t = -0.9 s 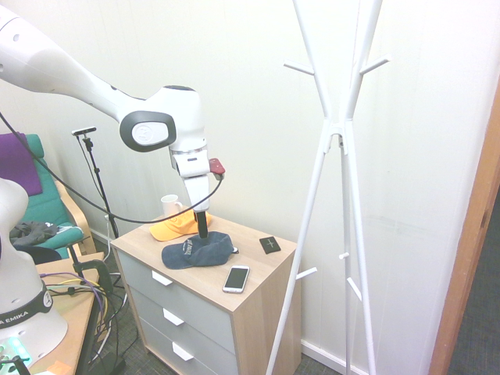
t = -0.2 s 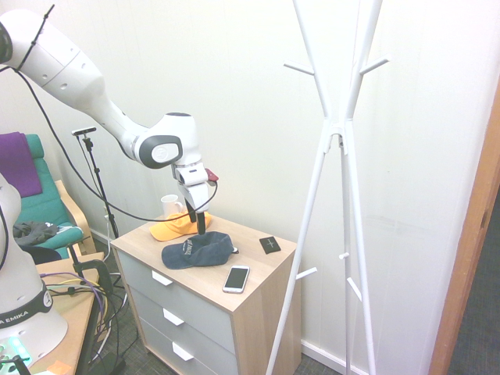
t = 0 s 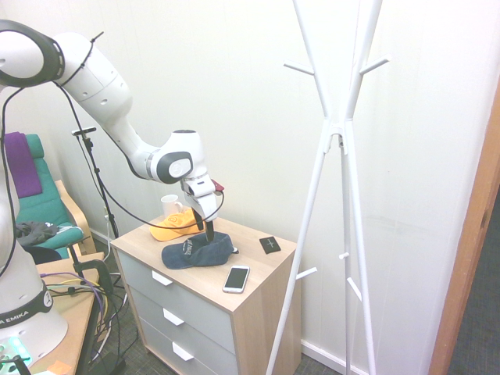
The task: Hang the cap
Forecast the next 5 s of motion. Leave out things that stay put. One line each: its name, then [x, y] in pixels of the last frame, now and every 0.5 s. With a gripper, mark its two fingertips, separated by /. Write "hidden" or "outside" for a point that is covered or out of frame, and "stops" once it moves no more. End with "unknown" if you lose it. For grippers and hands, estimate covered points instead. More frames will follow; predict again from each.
dark blue baseball cap: [198, 251] [198, 251] [198, 251] [198, 251] [198, 251] [204, 230] [221, 175] [241, 112] [254, 83] [264, 114] [284, 125]
gripper: [210, 239]/[201, 230] [223, 243]/[213, 235] [222, 252]/[213, 244] [223, 251]/[217, 245] [222, 249]/[220, 247] [214, 217]/[214, 217] [220, 155]/[220, 155] [239, 70]/[239, 70] [242, 16]/[242, 16] [246, 56]/[246, 56] [246, 51]/[247, 61]

